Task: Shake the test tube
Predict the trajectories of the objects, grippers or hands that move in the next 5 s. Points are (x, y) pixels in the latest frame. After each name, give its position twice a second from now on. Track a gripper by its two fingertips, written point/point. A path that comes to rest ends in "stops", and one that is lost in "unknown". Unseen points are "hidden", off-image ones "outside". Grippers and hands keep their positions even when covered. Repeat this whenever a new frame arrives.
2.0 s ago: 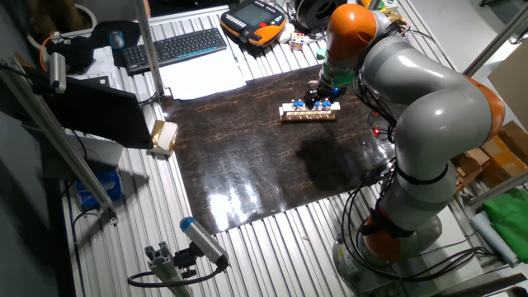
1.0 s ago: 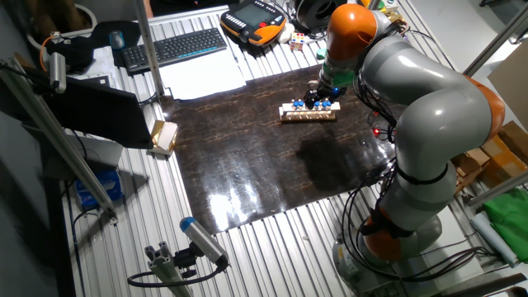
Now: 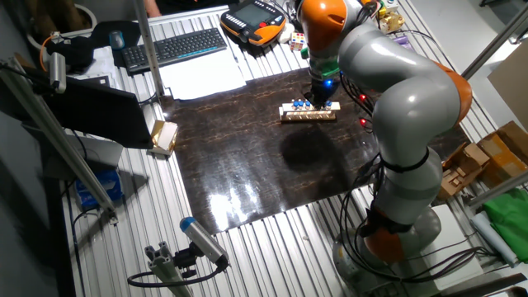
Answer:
gripper: (318, 108)/(321, 106) (319, 107)/(319, 107) (319, 107)/(319, 107) (319, 107)/(319, 107) (319, 107)/(319, 107) (319, 107)/(319, 107) (318, 100)/(320, 98) (312, 103)/(321, 96) (309, 104)/(320, 94) (308, 104)/(319, 96) (308, 106)/(318, 98)

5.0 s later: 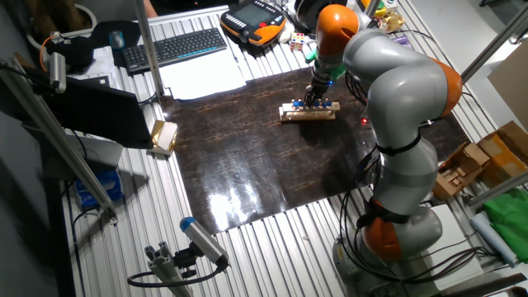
gripper: (308, 106)/(318, 98) (309, 106)/(317, 99) (310, 104)/(318, 98) (313, 101)/(320, 97) (314, 100)/(321, 97) (309, 97)/(317, 96) stops

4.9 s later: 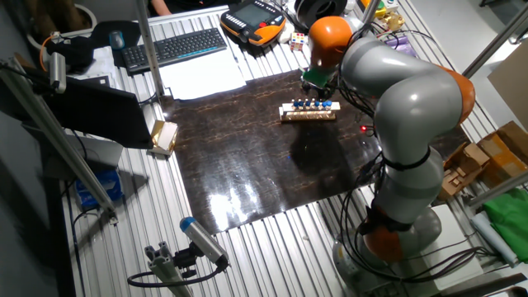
test tube with blue cap: (315, 110) (315, 110) (315, 110) (315, 110) (315, 110) (315, 110) (315, 110) (316, 109) (318, 102) (317, 97) (314, 92)
gripper: (308, 94)/(317, 99) (310, 96)/(318, 103) (311, 97)/(319, 105) (313, 97)/(318, 106) (314, 99)/(318, 108) (316, 103)/(317, 107) (317, 103)/(317, 107) (317, 102)/(318, 106) (318, 95)/(319, 99) (321, 86)/(322, 90) (318, 82)/(321, 87)

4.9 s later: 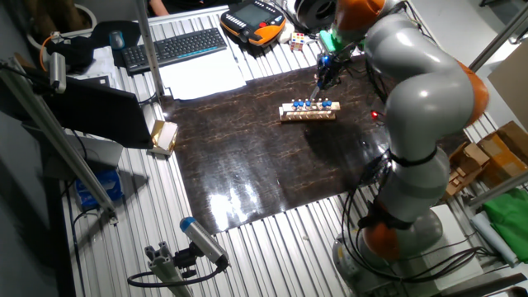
test tube with blue cap: (315, 92) (309, 90) (317, 88) (326, 85) (328, 87) (325, 91) (322, 96) (321, 98) stops
gripper: (319, 83)/(321, 87) (313, 82)/(316, 86) (319, 78)/(323, 82) (325, 75)/(330, 77) (324, 77)/(329, 78) (321, 81)/(327, 82) (319, 87)/(324, 87) (317, 92)/(322, 91) (317, 92)/(322, 90) (315, 95)/(320, 93) (314, 95)/(319, 95)

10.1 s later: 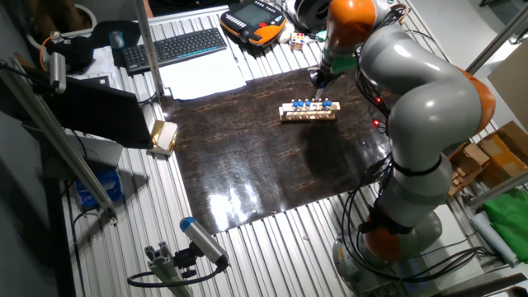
test tube with blue cap: (318, 94) (317, 97) (317, 99) (317, 102) (316, 104) (316, 106) stops
gripper: (318, 86)/(322, 85) (316, 89)/(321, 87) (316, 92)/(321, 91) (316, 96)/(320, 95) (315, 97)/(320, 96) (315, 100)/(319, 98) (315, 101)/(319, 100) (315, 102)/(319, 100) (314, 102)/(320, 100) (314, 99)/(321, 97) (314, 96)/(315, 96)

